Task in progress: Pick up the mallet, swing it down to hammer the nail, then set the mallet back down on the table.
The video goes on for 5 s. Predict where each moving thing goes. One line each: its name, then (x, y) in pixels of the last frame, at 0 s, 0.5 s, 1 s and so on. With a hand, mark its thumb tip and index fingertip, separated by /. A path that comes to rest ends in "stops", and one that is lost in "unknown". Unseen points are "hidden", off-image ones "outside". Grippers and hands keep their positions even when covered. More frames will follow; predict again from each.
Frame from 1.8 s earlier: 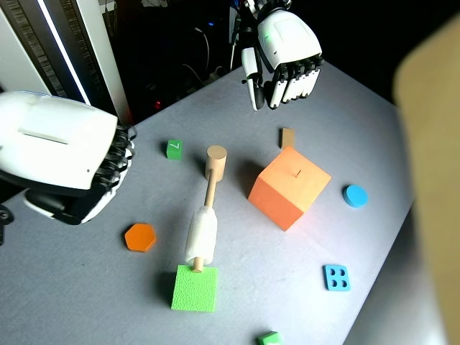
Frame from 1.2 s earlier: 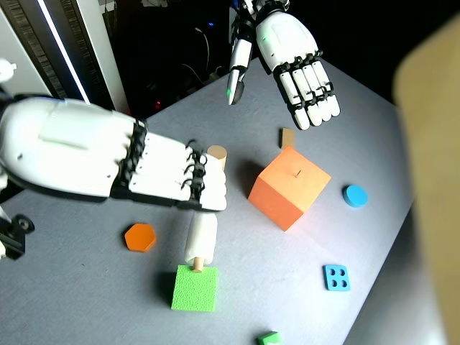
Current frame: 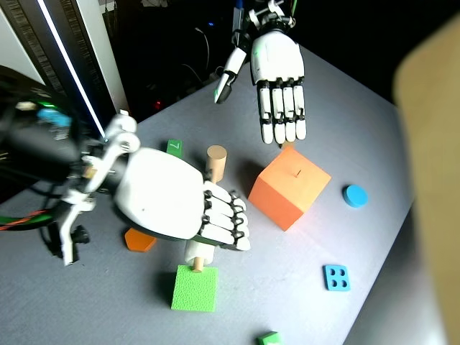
wooden mallet with white grip: (206, 213) (206, 213) (207, 213) (210, 214) (211, 214) (209, 214) (208, 214) (207, 214) (206, 214) (202, 210) (192, 198)
left robot hand: (185, 199)/(242, 206) (185, 207)/(247, 208) (188, 217)/(253, 213) (192, 225)/(256, 223) (193, 226)/(254, 226) (192, 225)/(253, 224) (191, 223)/(251, 222) (194, 222)/(241, 221) (197, 220)/(229, 219) (195, 214)/(218, 213) (187, 202)/(210, 202)
right robot hand: (217, 101)/(268, 142) (221, 107)/(269, 146) (226, 114)/(272, 152) (232, 121)/(278, 158) (234, 124)/(282, 161) (234, 126)/(282, 162) stops

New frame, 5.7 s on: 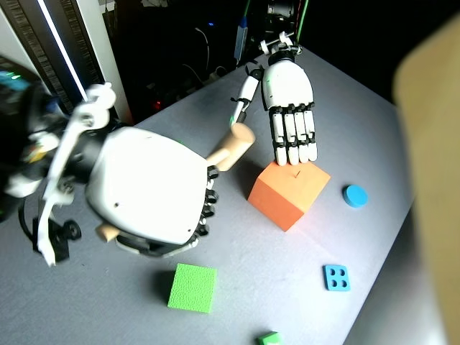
wooden mallet with white grip: (178, 183) (219, 185) (252, 187) (263, 188) (254, 203) (239, 198) (193, 180) (196, 182) (197, 184) (204, 185) (201, 197)
small metal nail: (298, 173) (298, 173) (298, 173) hidden hidden hidden (293, 179) stops
left robot hand: (176, 185)/(198, 185) (219, 184)/(240, 181) (250, 185)/(270, 180) (259, 184)/(280, 180) (251, 200)/(271, 197) (237, 194)/(258, 193) (192, 177)/(210, 177) (195, 179)/(212, 179) (197, 181)/(214, 180) (197, 182)/(227, 180) (194, 183)/(232, 185)
right robot hand: (233, 129)/(282, 164) (232, 128)/(282, 164) (232, 129)/(282, 164) (232, 129)/(282, 164) (233, 129)/(282, 164) (232, 129)/(282, 164) (233, 129)/(282, 165) (233, 130)/(282, 167) (236, 129)/(288, 166) (238, 118)/(293, 157) (234, 110)/(286, 152)

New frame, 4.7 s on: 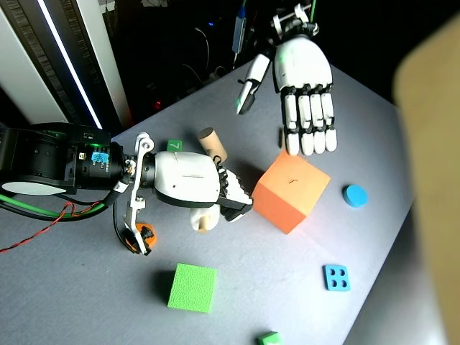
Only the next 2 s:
wooden mallet with white grip: (208, 185) (199, 202) stops
left robot hand: (198, 183)/(234, 180) (193, 184)/(232, 188) (182, 178)/(217, 181) (142, 177)/(185, 186) (134, 178)/(169, 182)
right robot hand: (239, 113)/(293, 153) (231, 109)/(283, 152) (235, 112)/(290, 154) (235, 116)/(278, 156) (237, 116)/(277, 144)

